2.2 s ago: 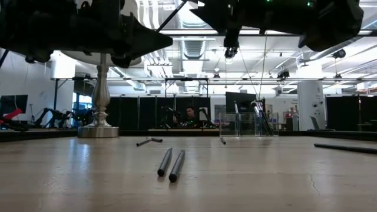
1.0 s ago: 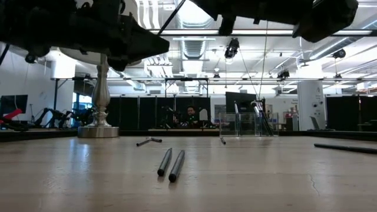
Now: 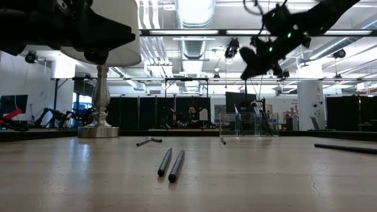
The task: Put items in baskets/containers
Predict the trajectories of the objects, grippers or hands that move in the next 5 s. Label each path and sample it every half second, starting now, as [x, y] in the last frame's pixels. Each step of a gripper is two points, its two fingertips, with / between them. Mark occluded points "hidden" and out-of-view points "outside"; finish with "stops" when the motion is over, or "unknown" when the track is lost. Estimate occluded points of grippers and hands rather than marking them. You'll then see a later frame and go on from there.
slim black makeup brush: [246, 89] [242, 112] [243, 118] [243, 120] stops
thick powder brush: hidden hidden hidden hidden hidden hidden hidden hidden hidden [345, 84] [283, 65]
flat brush with silver ferrule: [355, 150] [355, 150] [355, 150] [355, 150] [355, 150] [355, 150] [355, 150] [355, 150] [351, 150] [347, 151] [338, 151]
robot's left gripper: [134, 36]/[131, 31] [134, 36]/[131, 31] [134, 37]/[131, 31] [134, 38]/[131, 32] [133, 44]/[130, 39] [133, 44]/[130, 39] stops
robot's right gripper: [241, 77]/[241, 77] [238, 98]/[238, 98] [237, 95]/[238, 95] [235, 94]/[239, 97] [239, 75]/[240, 75] [294, 89]/[294, 90] outside outside outside outside [276, 57]/[277, 58]

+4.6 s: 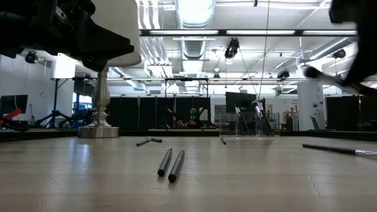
thick powder brush: [345, 84] [268, 60] [238, 65] [239, 96] [241, 111] [242, 117] stops
flat brush with silver ferrule: [346, 151] [336, 151] [334, 151] [340, 151] [340, 151] stops
robot's left gripper: [132, 48]/[130, 43] [133, 47]/[130, 42] [133, 47]/[130, 42] [133, 47]/[130, 42] [133, 47]/[130, 42] [133, 47]/[130, 42] [132, 50]/[130, 45] [142, 83]/[142, 82] [140, 112]/[141, 112] [141, 130]/[145, 130] [144, 134]/[148, 135]
robot's right gripper: [346, 89]/[346, 90] [264, 61]/[265, 62] [232, 67]/[233, 68] [237, 93]/[238, 93] [240, 103]/[242, 103] [239, 106]/[245, 107] [248, 89]/[249, 89] [265, 80]/[265, 80] [267, 92]/[267, 92] stops

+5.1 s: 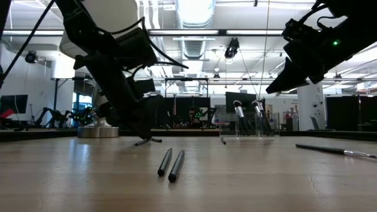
long thin eyeshadow brush: [143, 142] [128, 141] [114, 141] [101, 140] [101, 143] [101, 143] [106, 141] [103, 141] [137, 121] [185, 143] [185, 143]
robot's left gripper: [144, 135]/[149, 136] [144, 140]/[148, 141] [129, 142]/[129, 142] [124, 130]/[124, 130] [130, 116]/[131, 117] [129, 133]/[130, 134] [129, 142]/[130, 144] [130, 144]/[130, 144] [154, 100]/[154, 100] [181, 72]/[181, 72] [194, 120]/[195, 121]

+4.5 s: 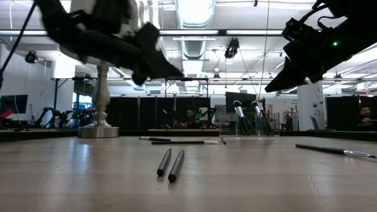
long thin eyeshadow brush: [185, 143] [185, 143] [185, 143] [185, 143] [184, 143] [177, 142] [173, 137] [171, 143] [172, 143] [168, 143] [174, 143]
robot's left gripper: [181, 72]/[181, 72] [194, 120]/[195, 121] [208, 135]/[209, 136] [208, 142]/[209, 142] [199, 150]/[200, 150] [192, 143]/[192, 143] [192, 130]/[192, 130] [190, 125]/[190, 125] [179, 134]/[178, 135] [174, 142]/[174, 142] [180, 142]/[180, 142]
robot's right gripper: [266, 91]/[266, 91] [266, 92]/[266, 92] [266, 92]/[266, 92] [266, 93]/[266, 93] [266, 93]/[266, 93] [267, 93]/[267, 93] [267, 93]/[267, 93] [267, 94]/[267, 94] [267, 94]/[267, 94] [266, 93]/[266, 93] [234, 107]/[234, 107]

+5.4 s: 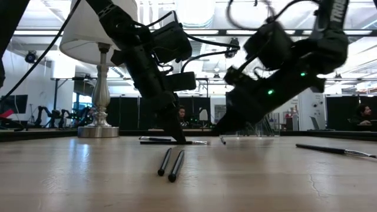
long thin eyeshadow brush: [174, 143] [175, 143] [175, 143] [175, 143] [176, 143] [171, 138] [167, 134] [167, 132] [168, 132] stops
robot's left gripper: [180, 141]/[180, 141] [181, 141]/[181, 141] [182, 141]/[182, 141] [184, 139]/[184, 139] [178, 122]/[178, 122] [178, 129]/[178, 129] [174, 130]/[174, 131] [173, 119]/[172, 119] [173, 130]/[173, 130] [174, 132]/[173, 132] [175, 139]/[175, 139]
robot's right gripper: [210, 135]/[211, 134] [204, 140]/[206, 140] [204, 141]/[206, 143] [205, 146]/[206, 146] [205, 142]/[205, 142] [197, 126]/[197, 126] [196, 123]/[196, 123] [196, 122]/[196, 122] [195, 121]/[195, 121] [195, 120]/[195, 120] [196, 112]/[196, 112]

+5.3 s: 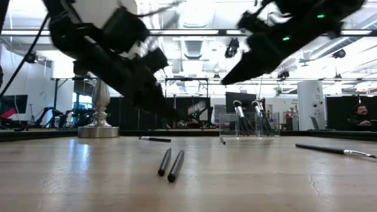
long thin eyeshadow brush: [172, 120] [171, 65] [177, 51] [177, 51] [203, 56] [229, 61] [245, 80] [258, 104] [265, 118] stops
robot's left gripper: [179, 119]/[179, 119] [177, 60]/[177, 60] [183, 45]/[183, 44] [183, 45]/[183, 44] [181, 53]/[182, 49] [155, 50]/[155, 46] [137, 51]/[137, 49] [139, 54]/[139, 52] [139, 54]/[138, 52] [138, 61]/[138, 59] [137, 67]/[137, 65]
robot's right gripper: [221, 85]/[221, 85] [226, 48]/[225, 50] [191, 30]/[193, 38] [186, 24]/[189, 29] [188, 28]/[188, 28] [218, 46]/[218, 46] [258, 73]/[258, 73] [260, 97]/[261, 97] [259, 92]/[265, 93] [247, 86]/[248, 86] [229, 114]/[229, 114]

